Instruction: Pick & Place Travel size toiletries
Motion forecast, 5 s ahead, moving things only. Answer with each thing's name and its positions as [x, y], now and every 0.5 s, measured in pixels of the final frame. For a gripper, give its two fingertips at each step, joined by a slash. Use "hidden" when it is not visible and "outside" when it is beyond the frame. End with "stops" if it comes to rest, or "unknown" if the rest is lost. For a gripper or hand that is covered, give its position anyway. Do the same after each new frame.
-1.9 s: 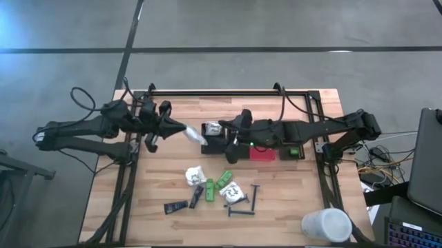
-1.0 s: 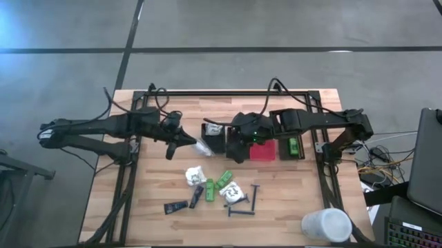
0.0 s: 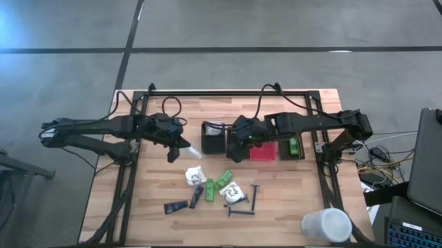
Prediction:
white plastic packet: [192, 151] [184, 148] [179, 148] [181, 153] [182, 157] [181, 161] [179, 164] [179, 163] [184, 156] [205, 120] [213, 126]
robot's left gripper: [190, 145]/[190, 145] [183, 144]/[183, 144] [180, 152]/[180, 152] [186, 162]/[187, 165] [184, 148]/[186, 151] [180, 146]/[183, 150] [178, 156]/[182, 161] [180, 159]/[180, 160] [185, 149]/[185, 149] [199, 116]/[200, 116] [208, 122]/[208, 122]
robot's right gripper: [228, 147]/[236, 138] [230, 148]/[238, 140] [230, 147]/[237, 140] [230, 147]/[238, 138] [229, 147]/[239, 137] [229, 147]/[239, 137] [229, 147]/[239, 138] [230, 148]/[240, 139] [230, 142]/[239, 134] [234, 125]/[246, 118] [240, 124]/[254, 118]

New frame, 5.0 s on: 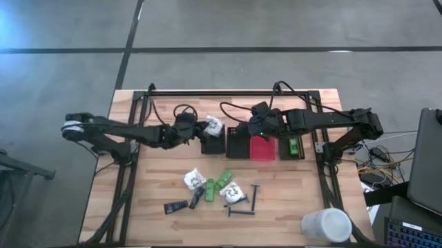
robot's left gripper: [208, 122]/[208, 122] [211, 125]/[212, 125] [210, 127]/[212, 127] [209, 126]/[214, 129] [209, 133]/[213, 138] [207, 132]/[212, 137] [206, 133]/[210, 138] [199, 133]/[204, 137] [189, 128]/[194, 133] stops
robot's right gripper: [240, 124]/[254, 118] [241, 124]/[254, 118] [241, 124]/[254, 118] [241, 125]/[255, 119] [231, 143]/[240, 134] [225, 137]/[230, 127] [224, 134]/[226, 124] [221, 132]/[222, 124] [219, 131]/[220, 125] [220, 129]/[220, 127] [219, 123]/[219, 123]

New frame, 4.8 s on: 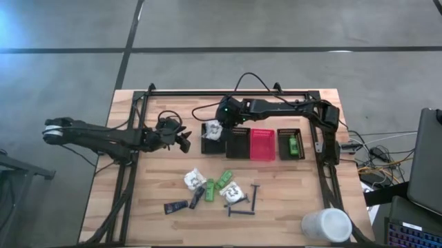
white plastic packet: [195, 179] [195, 179] [195, 179] [195, 179] [195, 179] [195, 179] [195, 180] [196, 182] [193, 180] [193, 161] [186, 136]
robot's left gripper: [186, 127]/[191, 131] [187, 128]/[192, 133] [188, 128]/[192, 133] [189, 132]/[193, 136] [188, 161]/[189, 166] [181, 171]/[183, 174] [187, 175]/[189, 178] [192, 179]/[192, 181] [187, 177]/[187, 177] [183, 160]/[183, 160] [177, 138]/[177, 138]
robot's right gripper: [220, 125]/[220, 125] [222, 126]/[222, 126] [218, 126]/[218, 126] [218, 127]/[219, 121] [221, 129]/[225, 120] [223, 153]/[229, 142] [223, 156]/[229, 145] [225, 156]/[230, 146] [225, 156]/[230, 146] [218, 155]/[224, 146] [206, 137]/[213, 131]

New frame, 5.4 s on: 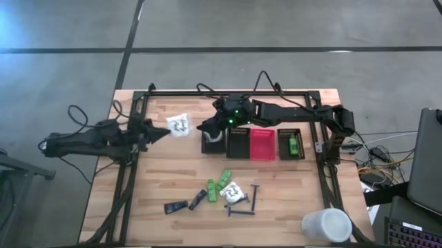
white plastic packet: [178, 125] [179, 124] [184, 124] [185, 124] [187, 126] [200, 129] [211, 130] [211, 131] stops
robot's left gripper: [174, 132]/[174, 132] [175, 131]/[175, 131] [181, 132]/[181, 132] [182, 132]/[182, 132] [184, 133]/[184, 133] [183, 134]/[185, 137] [179, 139]/[183, 144] stops
robot's right gripper: [198, 128]/[202, 124] [195, 127]/[200, 123] [193, 125]/[197, 122] [194, 124]/[197, 122] [196, 124]/[196, 124] [205, 127]/[205, 127] [218, 129]/[218, 129] [218, 132]/[218, 132] [217, 133]/[217, 133] [215, 129]/[215, 129] [214, 132]/[214, 131]

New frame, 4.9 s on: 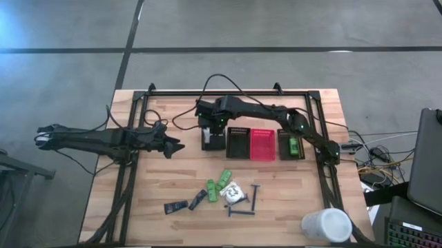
white plastic packet: [232, 193] [232, 193] [232, 193] [232, 193] [232, 193] [232, 193] [232, 193] [232, 193] [230, 194] [229, 194] [220, 200]
robot's left gripper: [180, 141]/[184, 145] [180, 141]/[184, 145] [180, 141]/[184, 145] [180, 142]/[184, 147] [181, 145]/[184, 150] [186, 156]/[189, 162] [199, 166]/[200, 173] [215, 177]/[217, 184] [216, 185]/[216, 193] [214, 188]/[213, 196] [212, 192]/[211, 200]
robot's right gripper: [214, 132]/[214, 131] [214, 132]/[214, 125] [213, 136]/[216, 126] [208, 156]/[210, 144] [235, 156]/[240, 150] [244, 183]/[250, 177] [239, 188]/[244, 182] [239, 189]/[242, 183] [230, 188]/[233, 184] [236, 193]/[238, 189] [220, 201]/[221, 198]

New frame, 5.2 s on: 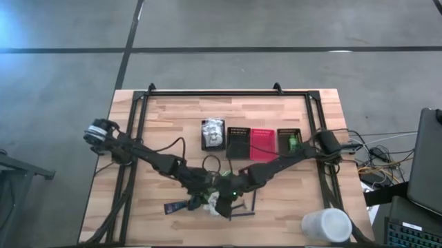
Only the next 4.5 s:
white plastic packet: [215, 203] [216, 203] [216, 203] [218, 204] [218, 206] [217, 207] [217, 208] [220, 205] [227, 200] [228, 194]
robot's left gripper: [210, 195]/[209, 203] [209, 198]/[208, 206] [214, 194]/[215, 202] [210, 202]/[213, 209] [211, 205]/[214, 212] [210, 204]/[213, 211] [210, 206]/[212, 213] [213, 207]/[215, 214] [212, 200]/[214, 208] [209, 175]/[213, 181]
robot's right gripper: [215, 201]/[216, 198] [227, 203]/[230, 199] [238, 192]/[243, 187] [235, 196]/[238, 192] [232, 205]/[236, 200] [225, 210]/[229, 206] [222, 207]/[225, 205] [224, 207]/[224, 207] [229, 200]/[229, 200] [230, 191]/[230, 191]

